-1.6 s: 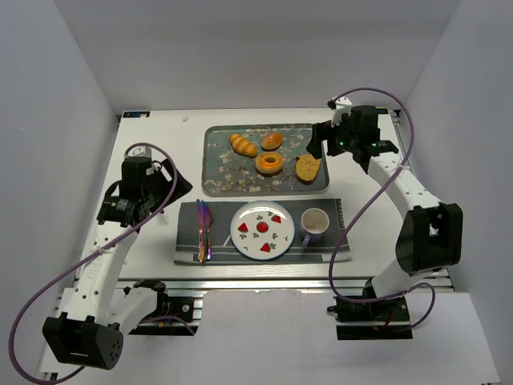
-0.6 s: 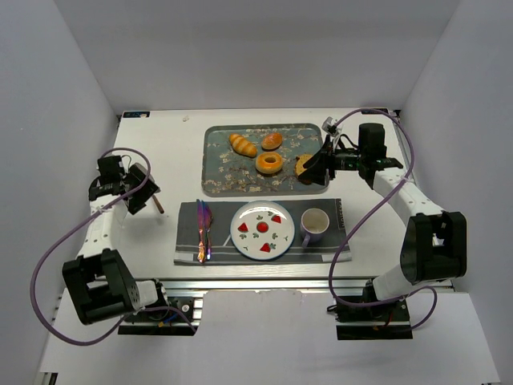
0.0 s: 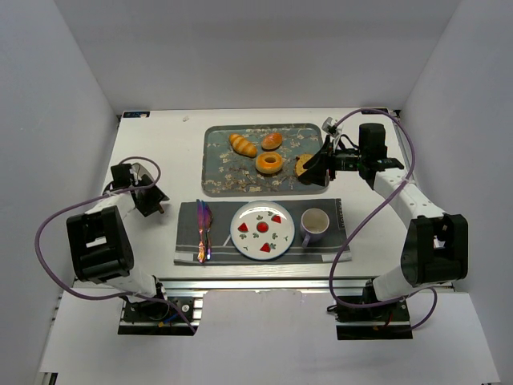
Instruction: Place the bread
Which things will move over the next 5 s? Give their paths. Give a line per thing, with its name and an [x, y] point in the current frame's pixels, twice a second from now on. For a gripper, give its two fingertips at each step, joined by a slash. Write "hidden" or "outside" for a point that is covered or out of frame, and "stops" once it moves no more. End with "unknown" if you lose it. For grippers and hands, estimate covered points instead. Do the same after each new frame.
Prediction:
metal cake server with wooden handle: [149, 185] [149, 185] [149, 185] [169, 169] [222, 155] [260, 180] [266, 185] [258, 178] [251, 172] [249, 174] [246, 201]
orange bagel: [269, 163] [269, 163] [269, 163] [269, 163] [269, 163] [269, 163] [269, 163] [266, 159] [260, 156] [262, 157] [263, 180]
robot's left gripper: [157, 208]/[168, 198] [157, 209]/[165, 201] [162, 208]/[167, 202] [165, 190]/[167, 187] [232, 187]/[234, 185] [253, 213]/[256, 211] [256, 208]/[259, 206] [253, 203]/[257, 201] [244, 198]/[248, 196] [243, 204]/[247, 203] [238, 224]/[242, 223]
robot's right gripper: [298, 177]/[303, 166] [299, 178]/[303, 167] [300, 177]/[305, 166] [302, 176]/[307, 165] [307, 170]/[310, 164] [316, 158]/[316, 158] stops

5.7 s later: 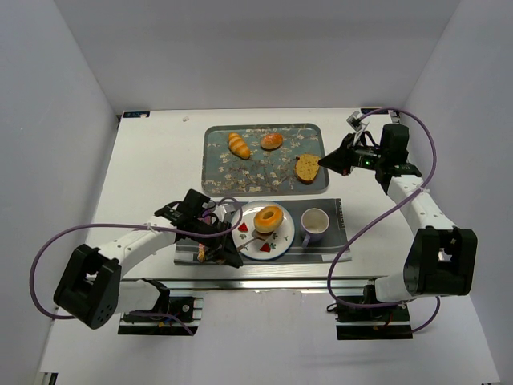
metal cake server with wooden handle: [250, 241] [248, 251] [254, 251] [260, 249] [249, 208] [239, 165] [219, 158] [222, 163] [230, 192] [236, 227] [242, 235]
orange bagel: [269, 219] [266, 230] [268, 233] stops
striped croissant: [239, 145] [239, 145] [239, 145] [239, 145] [237, 144] [234, 144] [220, 143] [226, 144] [239, 170] [252, 204] [256, 215]
robot's left gripper: [239, 266]/[242, 264] [239, 273]/[242, 270] [242, 273]/[245, 270] [241, 271]/[244, 268] [253, 210]/[256, 206] [243, 183]/[245, 180] [222, 180]/[224, 177] [220, 186]/[223, 183] [237, 213]/[241, 211] [233, 252]/[236, 249] [239, 255]/[241, 251]

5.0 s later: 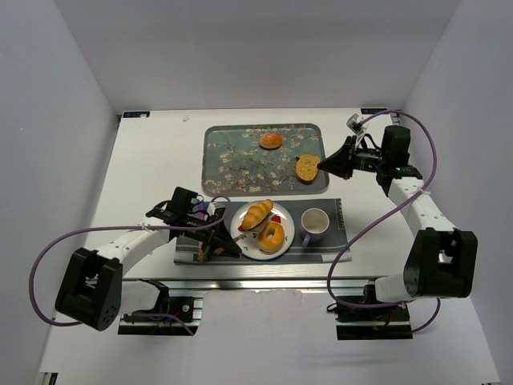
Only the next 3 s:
metal cake server with wooden handle: [242, 235] [244, 237] [248, 229] [217, 178] [169, 187] [164, 180] [159, 181]
striped croissant: [256, 215] [246, 213] stops
robot's left gripper: [239, 255]/[241, 251] [239, 258]/[241, 254] [240, 251]/[242, 247] [222, 210]/[225, 207] [182, 214]/[184, 211] [169, 206]/[172, 202] [159, 213]/[171, 195]
robot's right gripper: [317, 165]/[317, 165] [317, 165]/[317, 164] [317, 167]/[317, 167] [317, 166]/[317, 166] [317, 171]/[317, 170] [317, 175]/[319, 170] [315, 179]/[323, 165]

